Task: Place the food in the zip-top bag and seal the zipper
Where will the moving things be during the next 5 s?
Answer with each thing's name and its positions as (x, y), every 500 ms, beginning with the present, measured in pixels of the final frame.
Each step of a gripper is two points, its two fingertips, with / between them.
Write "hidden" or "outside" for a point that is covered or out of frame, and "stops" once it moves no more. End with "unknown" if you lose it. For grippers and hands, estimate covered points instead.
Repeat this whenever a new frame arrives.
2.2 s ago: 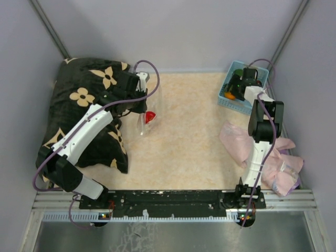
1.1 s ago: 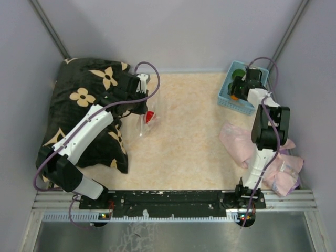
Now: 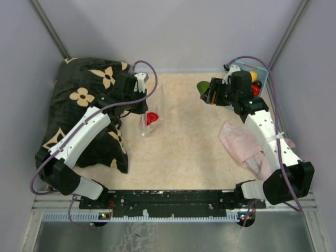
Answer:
clear zip-top bag: (153, 111) (153, 111) (154, 115) (154, 121) (153, 124) (155, 127) (158, 124) (162, 120) (161, 115) (159, 113) (158, 114)
red apple: (152, 119) (153, 119) (152, 121) (149, 124) (147, 126) (148, 133) (153, 133) (157, 130) stops
green and orange mango: (207, 92) (180, 106) (171, 109) (171, 110) (170, 111) (170, 112) (168, 116) (164, 123) (162, 119) stops
robot's left gripper: (147, 109)/(147, 109) (148, 109)/(148, 109) (151, 110)/(151, 110) (158, 115)/(158, 115) (161, 117)/(161, 117) (165, 120)/(165, 120) (163, 115)/(163, 115) (162, 115)/(162, 115) (157, 113)/(157, 113) (156, 113)/(156, 113) (153, 112)/(153, 112)
robot's right gripper: (202, 97)/(213, 98) (175, 114)/(186, 112) (166, 117)/(176, 117) (167, 114)/(179, 114) (165, 115)/(177, 115) (165, 115)/(176, 115) (164, 115)/(178, 114) (165, 112)/(180, 110) (193, 95)/(211, 95) (229, 88)/(247, 91) (234, 84)/(251, 83)

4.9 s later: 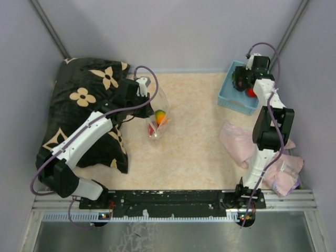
red apple: (154, 129) (155, 128) (154, 128) (153, 128) (153, 128) (152, 128) (150, 125) (147, 123) (148, 124) stops
large dark maroon fruit: (240, 83) (240, 85) (239, 89) (240, 91) (240, 91) (240, 88) (237, 86) (225, 87) (205, 97) (182, 101) (164, 106)
robot's left gripper: (153, 112)/(153, 112) (153, 114)/(153, 114) (153, 109)/(153, 109) (151, 110)/(151, 110) (150, 109)/(150, 109) (150, 109)/(150, 109) (149, 108)/(149, 108) (149, 107)/(149, 107) (149, 109)/(149, 109) stops
robot's right gripper: (234, 85)/(251, 85) (232, 78)/(247, 72) (229, 88)/(242, 81) (229, 92)/(243, 86) (231, 94)/(245, 90) (234, 88)/(246, 86) (230, 88)/(243, 87) (219, 86)/(233, 86) (195, 99)/(208, 98) (169, 110)/(180, 106) (151, 111)/(162, 109)

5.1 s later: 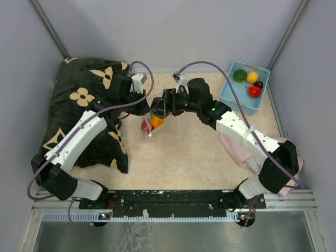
clear zip-top bag: (155, 114) (154, 117) (153, 120) (155, 120) (156, 120) (159, 120) (162, 117) (167, 112) (158, 112) stops
red apple: (148, 126) (147, 128) (146, 130) (148, 129) (150, 128) (151, 128) (159, 123) (172, 117) (154, 121) stops
green and orange mango: (157, 119) (158, 120) (157, 122) (159, 121) (160, 121) (162, 120) (166, 114) (172, 106) (158, 112) stops
large dark maroon fruit: (160, 107) (163, 107) (165, 109) (158, 118) (150, 129) (150, 129) (156, 127) (166, 123) (150, 127) stops
robot's right gripper: (152, 111)/(162, 109) (154, 110)/(166, 108) (155, 111)/(168, 109) (154, 112)/(169, 109) (159, 110)/(174, 105) (175, 100)/(188, 97) (171, 108)/(173, 107) (178, 92)/(178, 92) (173, 98)/(175, 97) (171, 101)/(179, 98) (197, 90)/(207, 87)

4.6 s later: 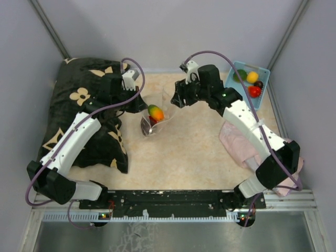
red and orange pear: (254, 91) (254, 91) hidden (254, 92) (253, 93) (248, 93) (246, 95) (246, 91) (232, 94) (207, 99) (179, 107)
robot's right gripper: (172, 101)/(180, 96) (212, 88)/(222, 88) (235, 88)/(246, 90) (241, 85)/(256, 85) (243, 91)/(258, 89) (240, 93)/(253, 92) (242, 95)/(251, 95) (241, 89)/(252, 91) (223, 92)/(233, 93) (200, 95)/(211, 95) (169, 106)/(178, 103)

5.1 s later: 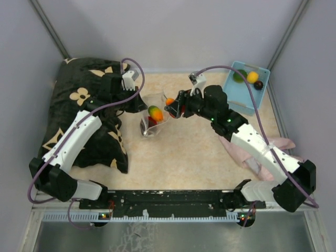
red apple: (150, 123) (146, 125) stops
red and orange pear: (175, 108) (159, 112) (158, 118) (159, 120) (159, 122) stops
green avocado: (240, 76) (240, 76) (240, 76) (240, 76) (240, 76) (240, 76) (240, 76) (240, 76) (240, 76) (231, 82) (226, 84)
light blue plastic basket: (245, 88) (245, 88) (245, 88) (245, 88) (245, 88) (245, 88) (245, 88) (245, 88) (244, 88) (238, 94) (234, 97)
yellow lemon: (253, 77) (253, 77) (253, 77) (253, 77) (253, 77) (253, 77) (253, 77) (253, 77) (252, 77) (244, 82) hidden
small dark plum: (258, 85) (258, 85) (258, 85) (258, 85) (258, 85) (258, 85) (258, 85) (258, 85) (258, 85) (251, 89) hidden
robot's right gripper: (166, 107)/(175, 104) (148, 112)/(157, 110) (149, 104)/(161, 103) (148, 106)/(161, 103) (158, 102)/(172, 97) (206, 80)/(223, 79) (234, 75)/(250, 78) (234, 80)/(248, 80) (227, 95)/(241, 96) (219, 104)/(232, 106) (215, 107)/(229, 109)

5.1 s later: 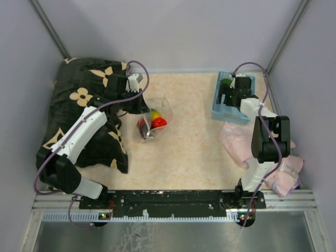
green and orange mango: (155, 116) (155, 116) (155, 116) (155, 116) (155, 116) (155, 116) (155, 116) (155, 116) (155, 116) (153, 117) (148, 116)
green avocado: (226, 85) (226, 85) (226, 85) (225, 86) (226, 86) (230, 84) (219, 85) (202, 90) (175, 102) (157, 112) (156, 108)
robot's right gripper: (217, 100)/(231, 102) (221, 88)/(236, 84) (220, 89)/(233, 82) (218, 91)/(230, 85) (219, 91)/(230, 86) (223, 91)/(235, 87) (215, 90)/(229, 87) (194, 96)/(207, 89) (163, 114)/(173, 103) (153, 121)/(161, 111) (154, 116)/(165, 108)

